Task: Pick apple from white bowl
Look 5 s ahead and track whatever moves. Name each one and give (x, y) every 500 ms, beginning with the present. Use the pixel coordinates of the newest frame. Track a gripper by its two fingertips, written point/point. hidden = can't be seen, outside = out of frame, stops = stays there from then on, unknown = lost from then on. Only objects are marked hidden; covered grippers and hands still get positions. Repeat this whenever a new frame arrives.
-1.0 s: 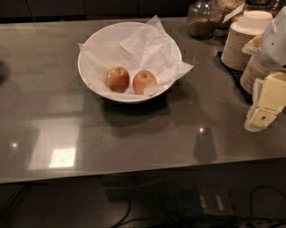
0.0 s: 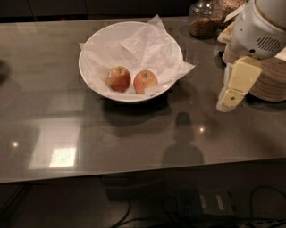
robot gripper with cream fingers: (223, 108)/(220, 38) (194, 90)/(191, 27) (182, 88)/(181, 28) (164, 81)/(164, 30) (149, 75)/(149, 34) (140, 76)/(138, 43) (135, 81)/(131, 49) (126, 85)/(124, 56) (121, 87)/(118, 61) (120, 89)/(117, 66) (120, 89)/(116, 68)

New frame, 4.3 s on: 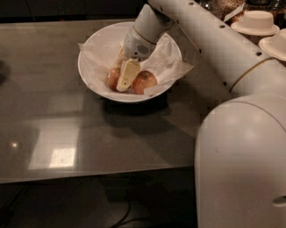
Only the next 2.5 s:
red apple with sticker: (118, 79) (118, 79) (118, 79) (118, 75) (119, 64) (120, 52)
robot gripper with cream fingers: (121, 90)/(117, 65) (120, 89)/(116, 67) (119, 89)/(116, 69) (119, 85)/(116, 66) (120, 75)/(115, 53) (121, 65)/(115, 40)

